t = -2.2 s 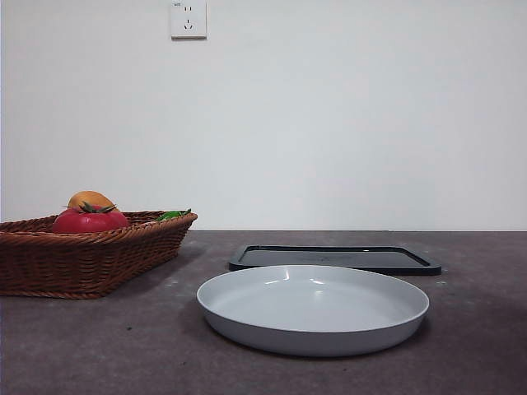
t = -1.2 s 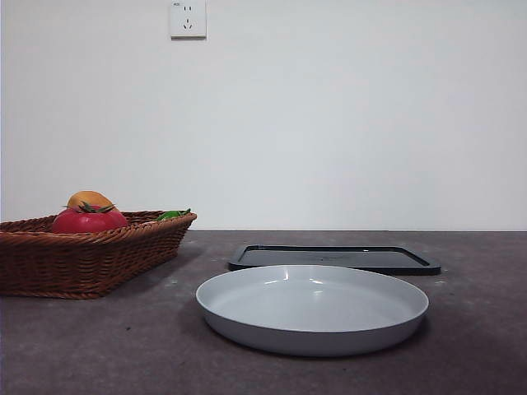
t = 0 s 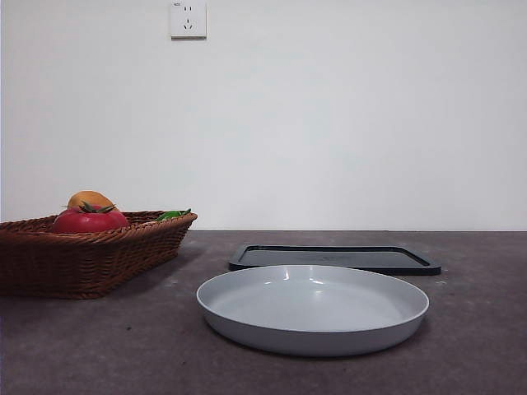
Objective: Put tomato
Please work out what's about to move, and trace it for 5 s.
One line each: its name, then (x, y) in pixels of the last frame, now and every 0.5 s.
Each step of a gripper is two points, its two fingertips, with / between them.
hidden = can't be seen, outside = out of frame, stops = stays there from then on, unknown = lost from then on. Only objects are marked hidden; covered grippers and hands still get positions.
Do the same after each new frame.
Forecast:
red tomato: (91, 239) (91, 239) (91, 239) (91, 239) (91, 239) (92, 239) (103, 203) (132, 121) (233, 167) (306, 271) (309, 271)
left gripper: outside outside outside (84, 115)/(22, 134) (112, 186)/(55, 189) (122, 222)/(68, 220) (131, 194)/(79, 193) (157, 107)/(104, 115) (259, 150)/(205, 163) (337, 258)/(280, 258) (341, 251)/(277, 255)

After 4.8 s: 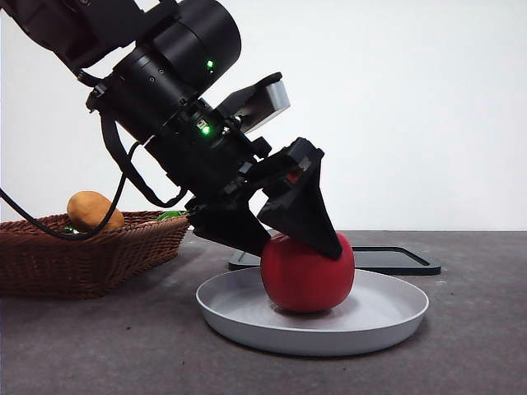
red tomato: (307, 271) (312, 272) (313, 272) (313, 272) (313, 272) (313, 272) (313, 272) (313, 272) (313, 272) (293, 223) (321, 169)
left gripper: (339, 258)/(278, 258) (343, 238)/(275, 247) (279, 78)/(216, 117) (120, 19)/(57, 69) (73, 0)/(12, 57) (75, 0)/(14, 54) stops
right gripper: outside outside outside outside outside (409, 44)/(459, 84) (307, 145)/(368, 177) (273, 219)/(339, 229) (264, 271)/(340, 266) (258, 228)/(323, 223) (295, 172)/(347, 170)

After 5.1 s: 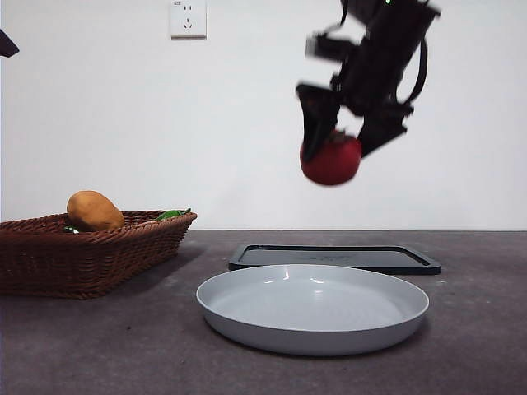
red tomato: (330, 159) (322, 230) (324, 235) stops
left gripper: (77, 0)/(16, 53) (77, 0)/(16, 53) (77, 0)/(16, 53) (77, 0)/(16, 53) (77, 0)/(16, 53) (77, 0)/(16, 53) (77, 0)/(15, 54) (82, 0)/(20, 37) (91, 0)/(29, 11) (92, 0)/(30, 7) (93, 0)/(31, 6)
right gripper: (306, 161)/(355, 160) (300, 233)/(344, 228) (301, 224)/(350, 221) (319, 137)/(376, 142) outside outside outside outside (449, 0)/(496, 26) stops

